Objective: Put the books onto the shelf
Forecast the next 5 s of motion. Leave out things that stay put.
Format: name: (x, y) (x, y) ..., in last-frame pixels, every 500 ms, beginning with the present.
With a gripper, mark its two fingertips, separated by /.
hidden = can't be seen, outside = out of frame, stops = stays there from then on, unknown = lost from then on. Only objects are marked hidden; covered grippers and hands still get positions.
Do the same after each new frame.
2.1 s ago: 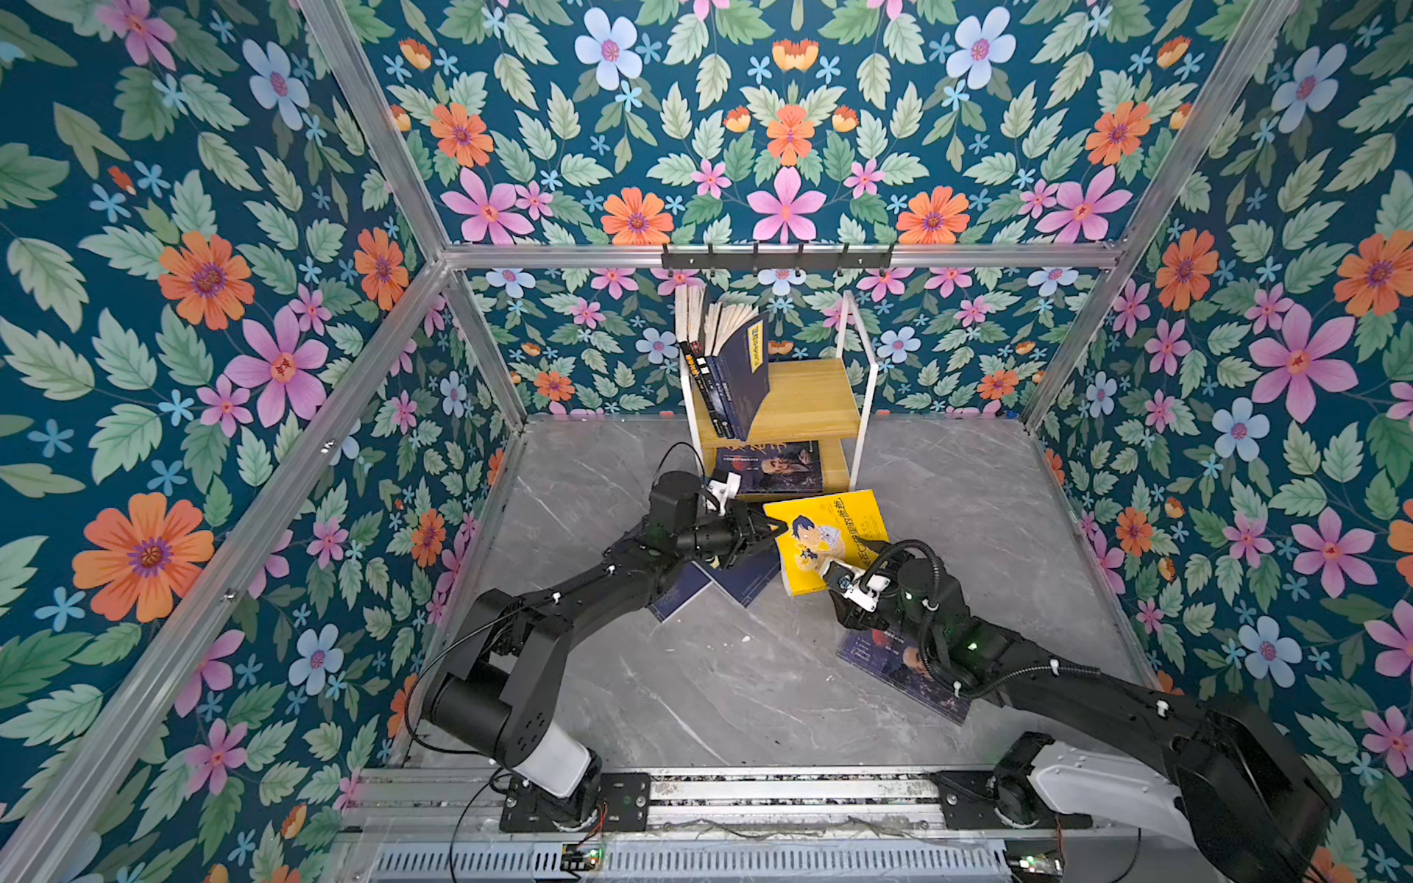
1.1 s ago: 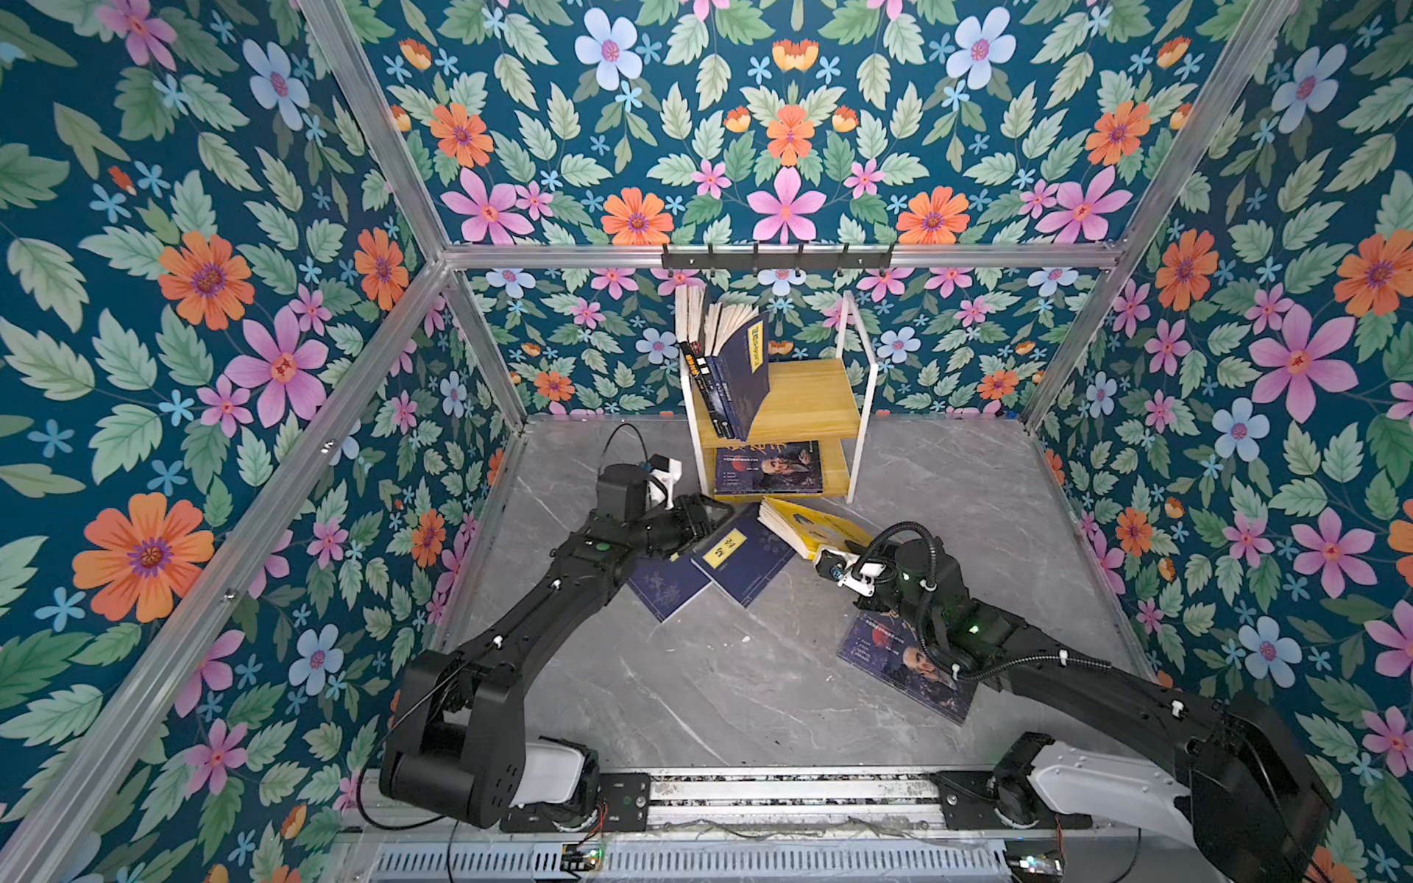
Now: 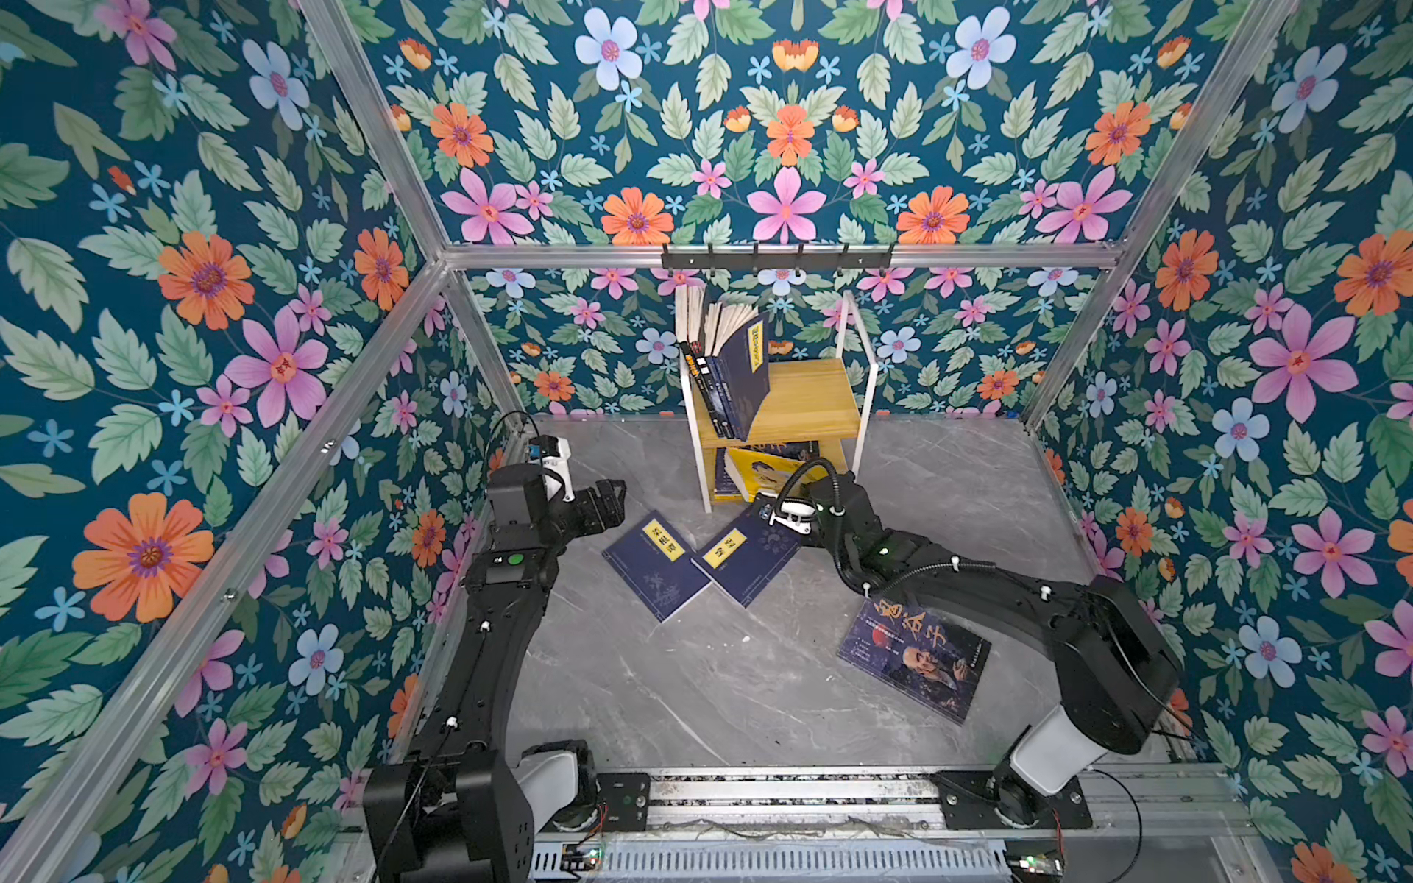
right gripper: (782, 488)/(775, 501) (753, 483)/(746, 497) (753, 490)/(746, 503) (759, 497)/(753, 510) (758, 486)/(751, 499) (759, 476)/(753, 490) (761, 472)/(754, 488) (769, 470)/(762, 487) stops

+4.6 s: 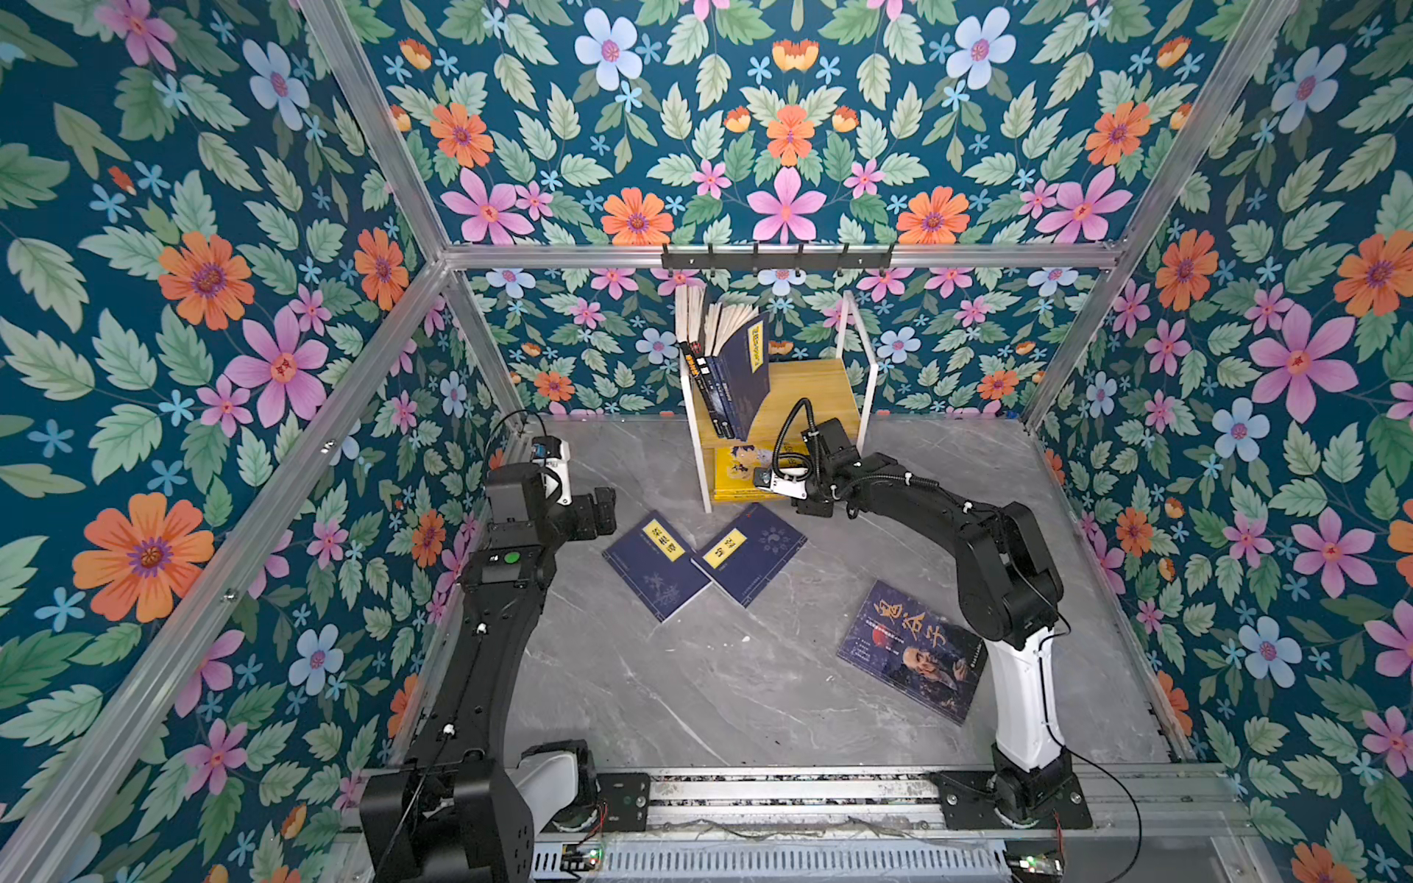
left gripper: (614, 492)/(614, 528) (614, 492)/(614, 528) (616, 492)/(616, 528) (616, 492)/(616, 528) (618, 492)/(618, 528) (628, 498)/(625, 533) (651, 512)/(642, 545) (675, 525)/(661, 554) (699, 538)/(679, 564) stops
right gripper: (775, 464)/(766, 481) (771, 461)/(762, 479) (763, 461)/(756, 479) (744, 460)/(737, 475) (731, 457)/(724, 472) (738, 469)/(734, 489) (762, 506)/(764, 536) (772, 518)/(770, 552) (782, 531)/(777, 568) (777, 542)/(770, 579) (769, 552)/(762, 587)

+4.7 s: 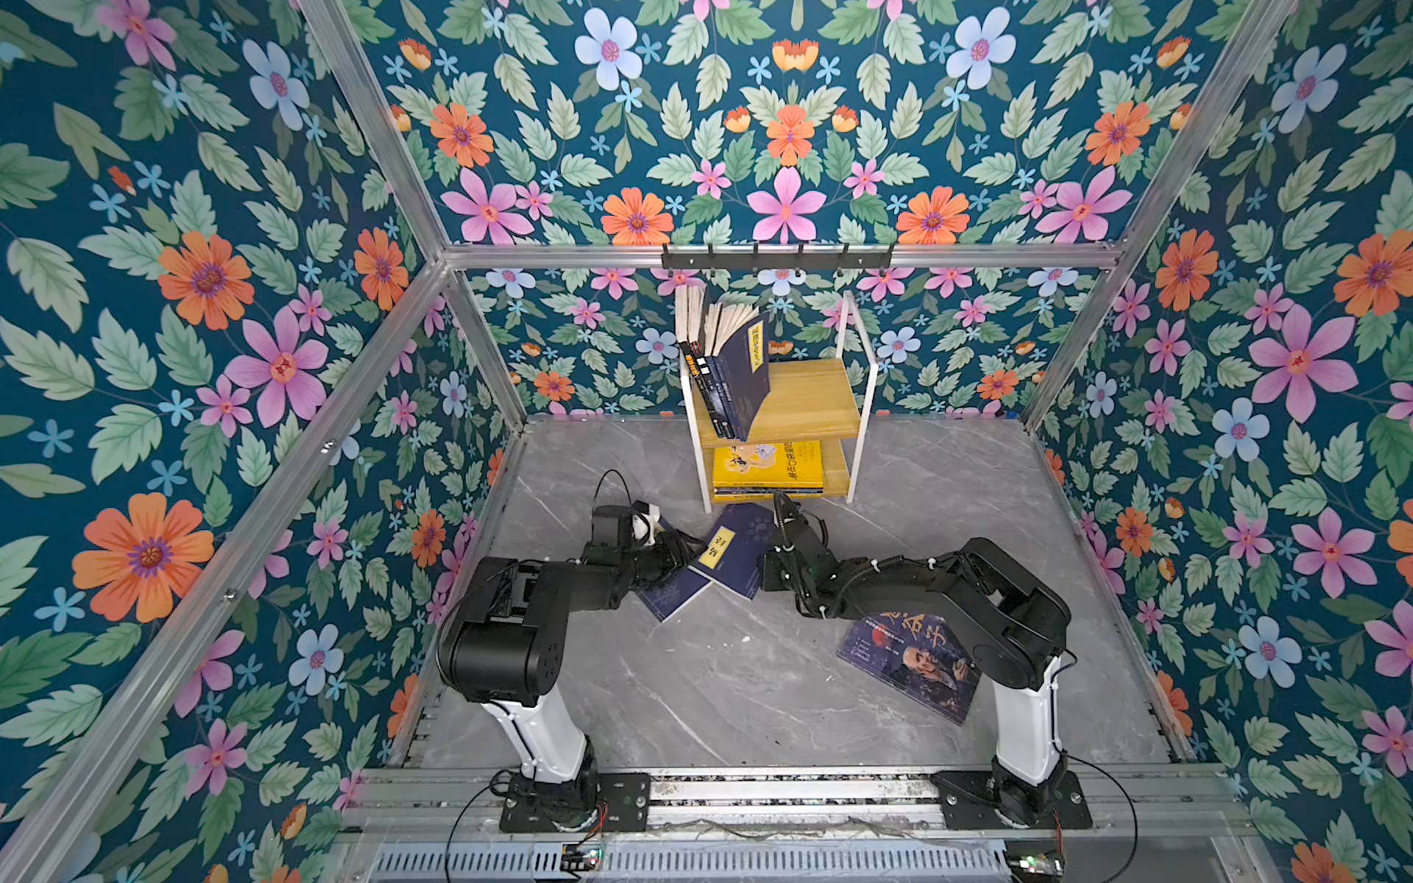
navy book with yellow label: (735, 550) (735, 548) (737, 547) (745, 551) (765, 553) (783, 553) (783, 550) (789, 545) (801, 480) (807, 403) (782, 372)
left gripper: (706, 543)/(687, 567) (700, 551)/(687, 567) (700, 551)/(691, 563) (714, 551)/(706, 559) (730, 550)/(724, 557) (740, 547)/(736, 556) (740, 544)/(736, 561) (718, 522)/(701, 547) (665, 494)/(646, 530) (643, 490)/(626, 528) (644, 494)/(626, 530)
right gripper: (771, 545)/(764, 583) (767, 556)/(761, 589) (775, 562)/(781, 593) (803, 558)/(796, 590) (819, 565)/(804, 607) (813, 568)/(800, 618) (804, 561)/(793, 598) (815, 558)/(806, 580) (832, 512)/(824, 524) (827, 443)/(817, 449) (793, 409)/(781, 414)

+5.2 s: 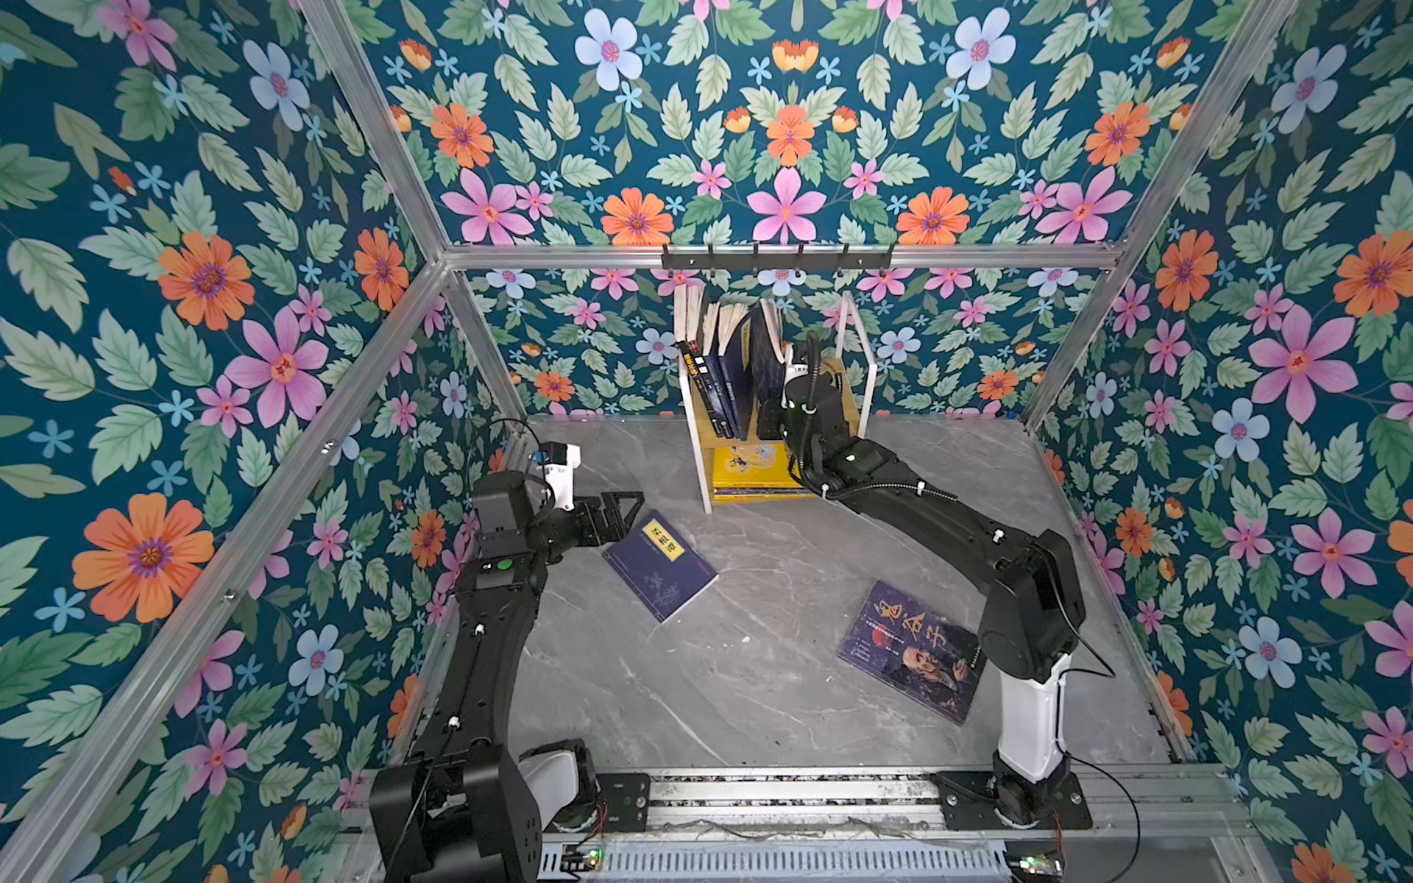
right gripper: (779, 404)/(766, 408) (771, 404)/(757, 410) (764, 404)/(746, 411) (762, 411)/(744, 417) (764, 411)/(744, 417) (800, 400)/(784, 407) (797, 394)/(784, 401) (784, 391)/(771, 397) (772, 390)/(759, 397) (771, 387)/(758, 393) (774, 372)/(760, 378)

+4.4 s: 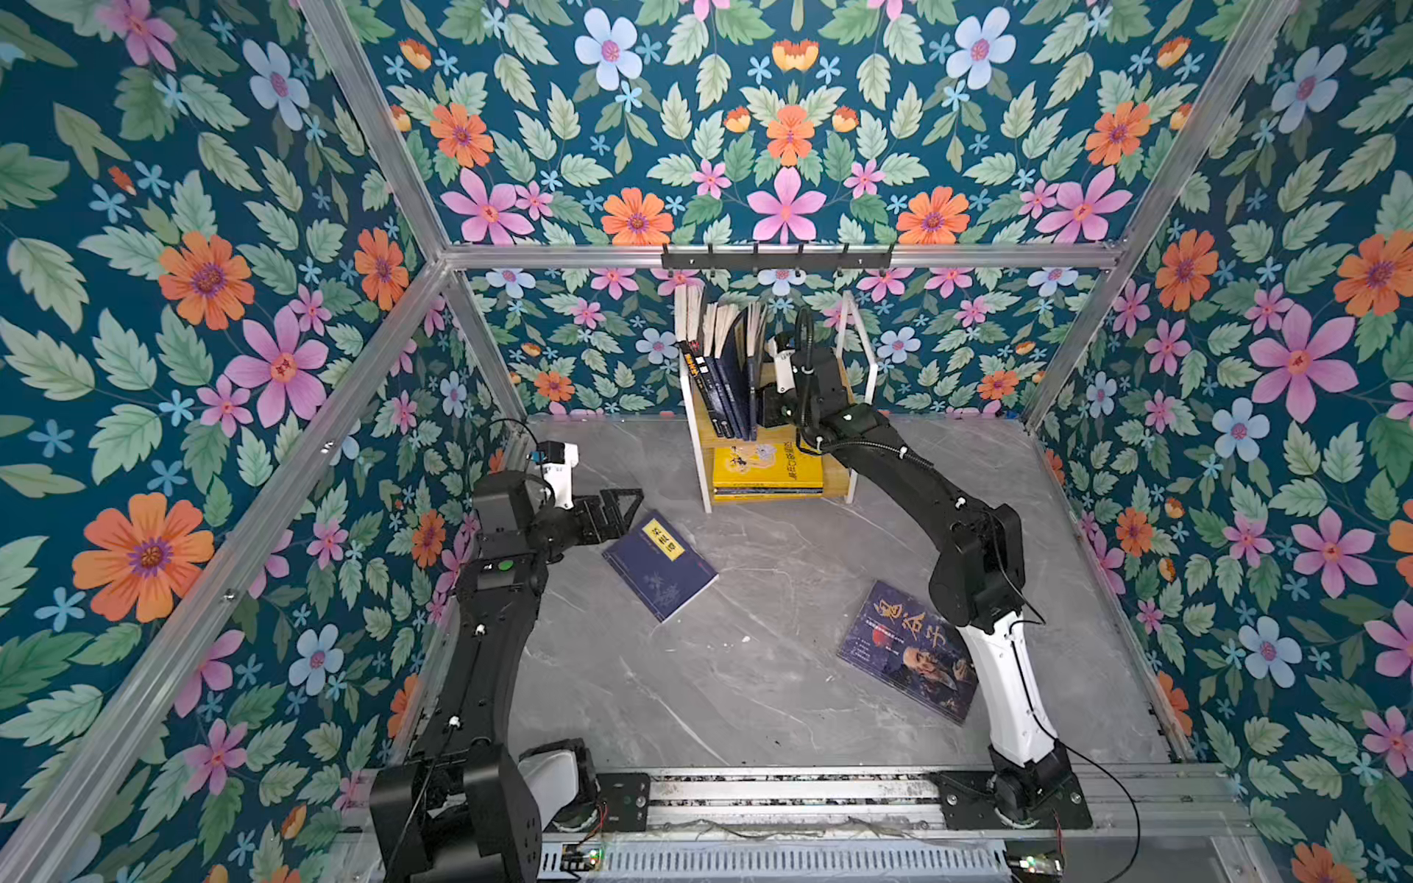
dark purple illustrated book: (914, 649) (914, 649) (914, 649) (914, 649) (914, 649) (914, 649) (914, 649) (913, 649) (896, 641) (842, 611) (815, 599)
left gripper: (642, 490)/(625, 528) (642, 490)/(625, 528) (642, 490)/(625, 528) (642, 490)/(625, 528) (642, 490)/(625, 528) (646, 494)/(628, 529) (647, 494)/(629, 532) (647, 495)/(630, 532) (658, 505)/(640, 539) (705, 535)/(685, 562) (730, 543)/(712, 568)
right gripper: (771, 389)/(757, 395) (774, 374)/(760, 380) (777, 359)/(762, 365) (784, 353)/(768, 359) (804, 383)/(787, 389) (854, 475)/(838, 483) (929, 580)/(914, 603) (959, 631)/(946, 656) (935, 627)/(922, 651) (887, 604)/(874, 628) (869, 600)/(857, 623)

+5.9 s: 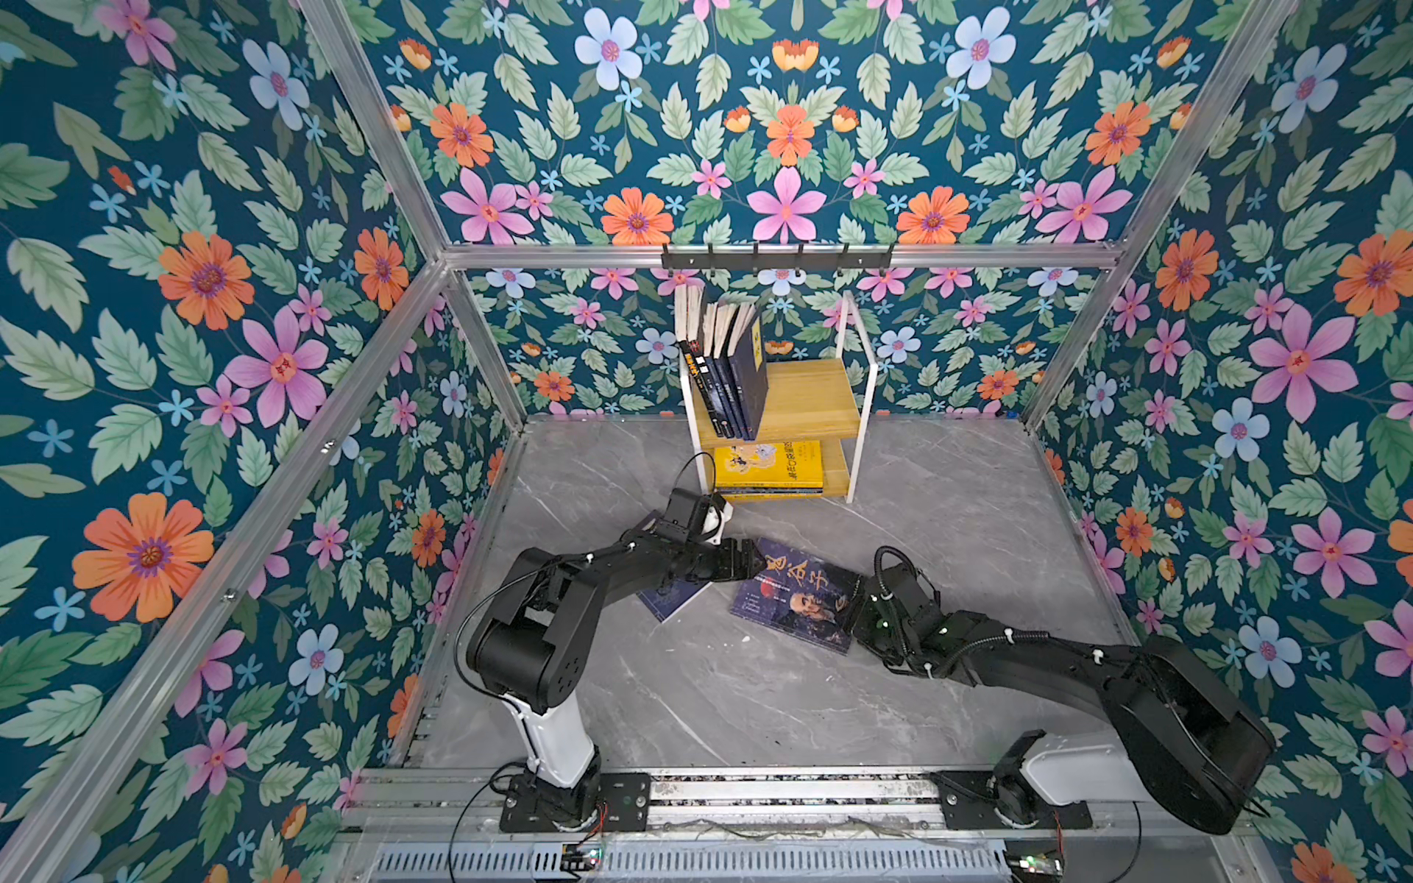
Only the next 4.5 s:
left gripper: (764, 554)/(753, 576) (768, 560)/(759, 576) (763, 557)/(754, 572) (760, 554)/(753, 568) (756, 552)/(750, 566) (755, 552)/(748, 565) (755, 553)/(748, 565) (756, 549)/(743, 564) (737, 538)/(720, 561) (693, 526)/(682, 558)
right gripper: (857, 598)/(846, 623) (845, 590)/(834, 615) (843, 587)/(832, 612) (849, 591)/(836, 613) (847, 588)/(835, 620) (804, 592)/(787, 610) (763, 596)/(740, 602) (753, 597)/(732, 605) (756, 595)/(740, 603) (768, 588)/(756, 598)

